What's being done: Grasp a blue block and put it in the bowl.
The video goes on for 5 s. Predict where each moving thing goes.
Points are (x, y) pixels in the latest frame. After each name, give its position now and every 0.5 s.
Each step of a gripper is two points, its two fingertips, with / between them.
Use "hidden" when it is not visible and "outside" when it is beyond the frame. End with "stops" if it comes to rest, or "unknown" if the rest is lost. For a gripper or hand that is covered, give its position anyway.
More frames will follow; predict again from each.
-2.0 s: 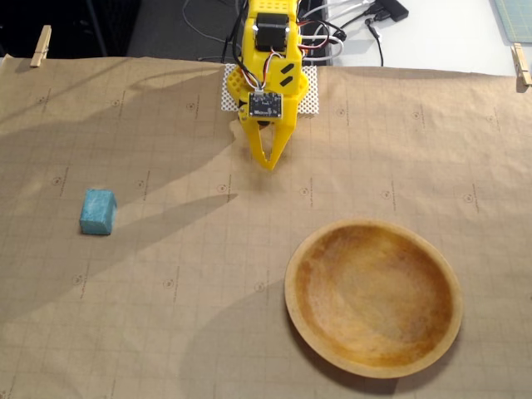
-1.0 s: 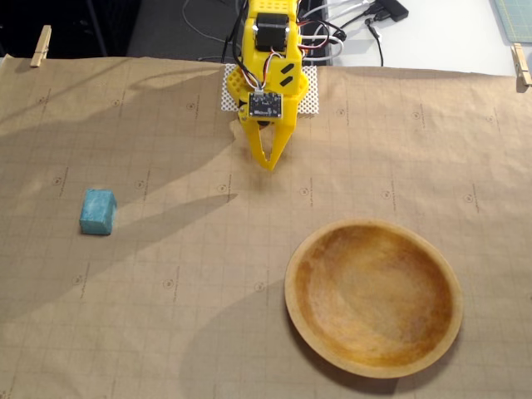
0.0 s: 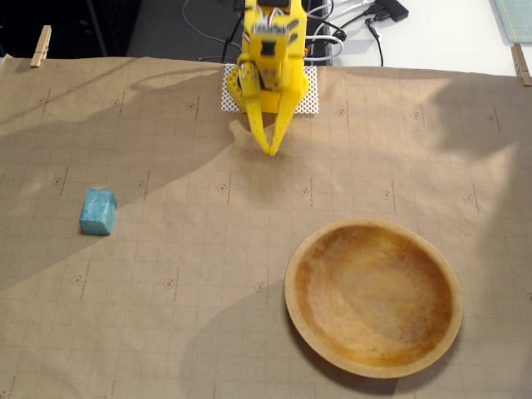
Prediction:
gripper: (269, 156)/(269, 156) (272, 136)/(272, 136) (229, 164)/(229, 164) (182, 180)/(166, 174) (144, 177)/(94, 148) (123, 174)/(78, 141) (131, 187)/(89, 155) (118, 207)/(74, 175) (120, 221)/(76, 192) (128, 229)/(86, 201) (124, 236)/(82, 208)

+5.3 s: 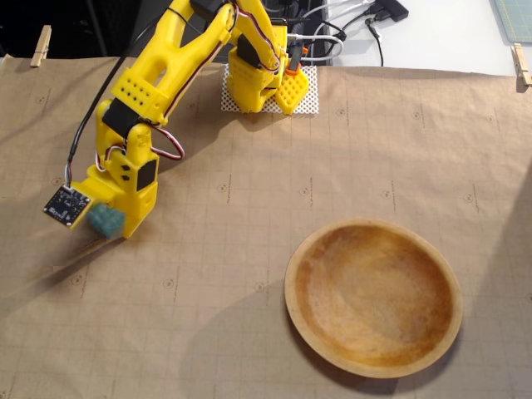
blue block: (106, 219) (113, 195) (119, 170) (136, 137) (227, 133) (312, 141) (365, 196) (362, 254) (356, 298) (368, 308) (383, 310)
gripper: (124, 237)/(91, 215) (129, 230)/(115, 221) (130, 221)/(115, 212) (146, 160)/(125, 150) (240, 145)/(216, 141) (329, 150)/(304, 152) (383, 214)/(360, 219) (370, 277)/(347, 280) (365, 316)/(343, 319) (372, 324)/(333, 329) (372, 322)/(318, 328)

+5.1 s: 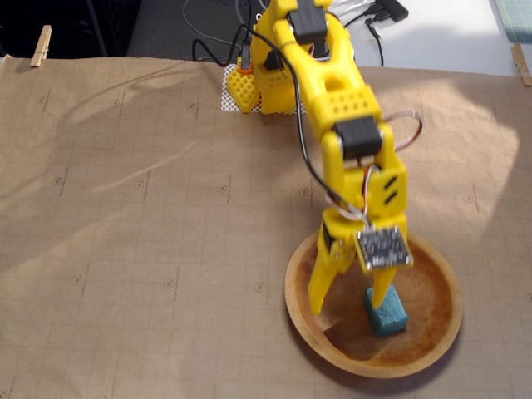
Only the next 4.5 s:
gripper: (374, 312)/(318, 319) (361, 198)/(298, 206) (315, 98)/(282, 99) (270, 121)/(270, 121) (271, 163)/(271, 163) (271, 163)/(271, 163) (271, 166)/(271, 166) (270, 174)/(270, 174) stops

